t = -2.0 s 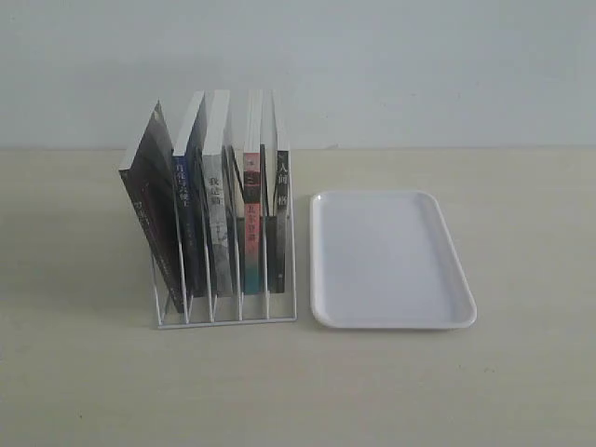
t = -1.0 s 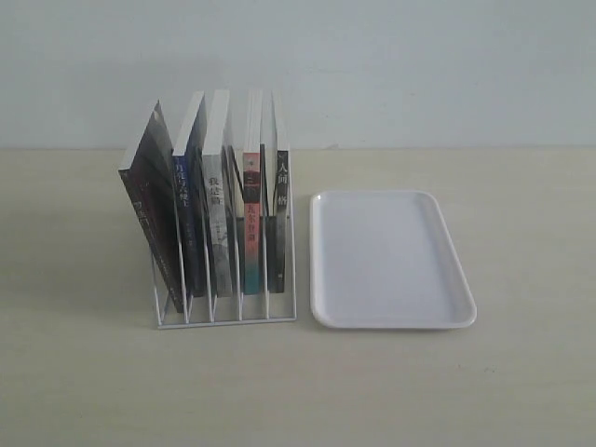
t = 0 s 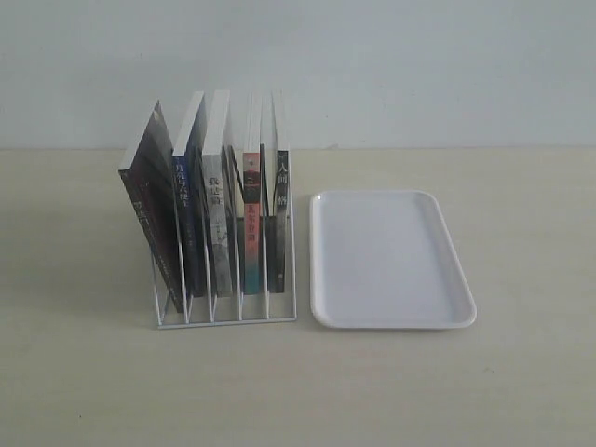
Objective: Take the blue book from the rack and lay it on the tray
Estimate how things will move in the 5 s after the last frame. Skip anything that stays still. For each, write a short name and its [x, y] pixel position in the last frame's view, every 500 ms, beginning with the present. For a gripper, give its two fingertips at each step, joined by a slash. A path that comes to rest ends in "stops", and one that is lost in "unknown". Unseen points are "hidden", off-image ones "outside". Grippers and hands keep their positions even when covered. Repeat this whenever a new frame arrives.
pink and teal book: [252, 192] [252, 192] [252, 192] [252, 192] [252, 192] [252, 192] [252, 192] [252, 192] [253, 192] [254, 186] [252, 157]
robot's right gripper: outside outside outside [269, 87]/[270, 87] [245, 134]/[245, 134] [246, 104]/[247, 104] [223, 105]/[268, 101] [221, 126]/[256, 124] [229, 149]/[263, 147] [238, 157]/[256, 156] [234, 111]/[254, 111]

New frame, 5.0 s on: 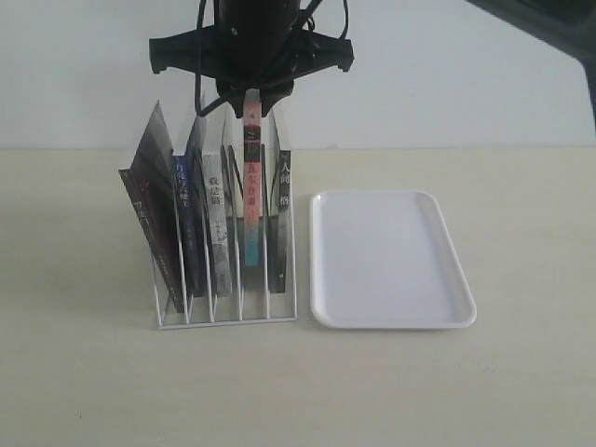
pink and teal book: [252, 157] [254, 157] [254, 164] [254, 183] [250, 199] [252, 199] [252, 199] [253, 199] stops
grey and white book: [219, 192] [219, 192] [219, 192] [219, 192] [214, 193] [217, 192] [219, 192] [219, 192] [220, 192] [226, 192] [228, 166]
robot's right gripper: [234, 111]/[254, 111] [235, 111]/[255, 110] [235, 116]/[255, 115] [236, 139]/[255, 137] [216, 142]/[256, 138] [206, 92]/[206, 92] [177, 96]/[220, 97] [184, 144]/[223, 144] [193, 161]/[223, 161] [202, 159]/[222, 159] [207, 112]/[229, 112]

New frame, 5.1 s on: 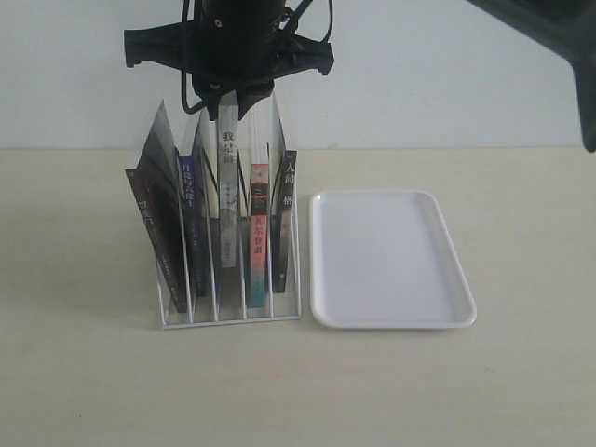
grey and white book: [228, 159] [228, 159] [230, 176] [228, 196] [228, 196] [228, 196] [228, 196] [229, 196] [231, 196] [232, 196] [238, 196]
robot's right gripper: [208, 112]/[229, 112] [208, 111]/[230, 112] [209, 125]/[230, 125] [199, 141]/[240, 139] [185, 69]/[233, 72] [149, 81]/[199, 87] [151, 110]/[198, 114] [157, 138]/[202, 141] [167, 151]/[197, 154] [170, 153]/[197, 155] [161, 166]/[200, 169]

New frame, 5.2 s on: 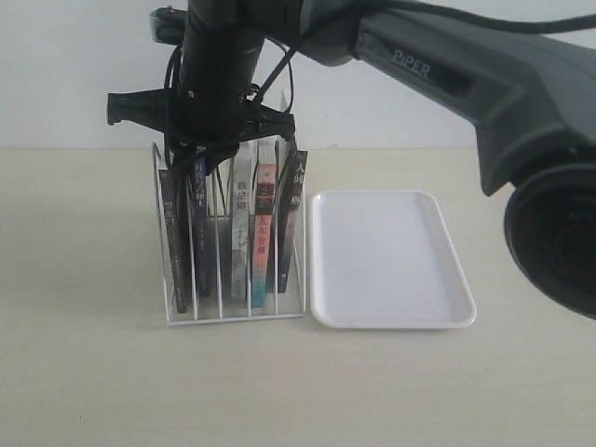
blue book: [205, 194] [206, 190] [202, 173] [194, 147] [192, 137] [191, 67] [224, 24] [249, 5] hidden [512, 59] [389, 184]
pink and teal book: [264, 200] [265, 200] [260, 200] [251, 200] stops
grey and white book: [240, 197] [240, 197] [233, 197] [221, 197] [218, 197] stops
robot's right gripper: [179, 171]/[196, 172] [182, 166]/[197, 167] [178, 142]/[193, 144] [172, 91]/[187, 93] [171, 89]/[187, 92] outside outside outside outside outside [407, 169]/[409, 153]

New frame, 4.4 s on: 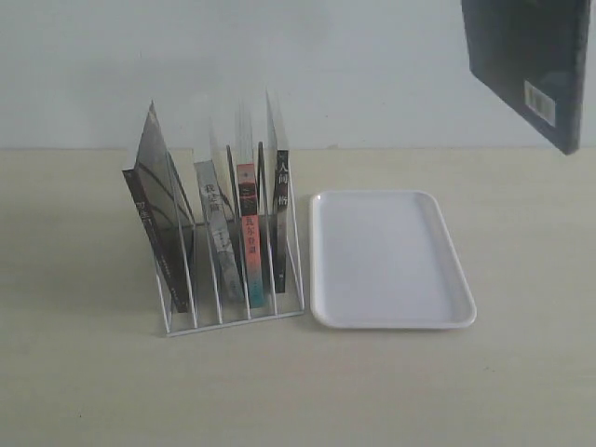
blue book: [528, 42] [406, 167] [369, 206] [372, 204] [371, 203] [368, 199] [379, 192] [390, 186] [389, 205] [384, 255] [384, 255]
white tray: [386, 260] [386, 260] [386, 260] [386, 260] [386, 260] [389, 260] [398, 259] [408, 258] stops
robot's right gripper: outside [418, 148]/[420, 132] [397, 223]/[398, 206] [398, 216]/[401, 201] [411, 202]/[415, 190] [394, 212]/[397, 200] [392, 194]/[395, 183] [414, 196]/[432, 162] [430, 147]/[460, 115] [505, 114]/[506, 113] [515, 111]/[516, 111]

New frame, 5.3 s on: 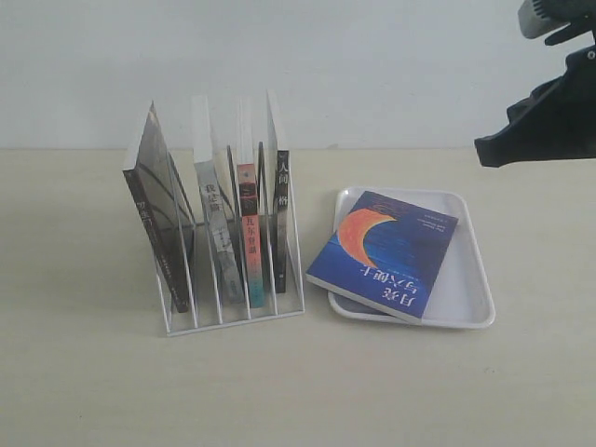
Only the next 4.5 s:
robot's right gripper: [516, 110]/[516, 110] outside outside outside outside outside outside outside outside outside

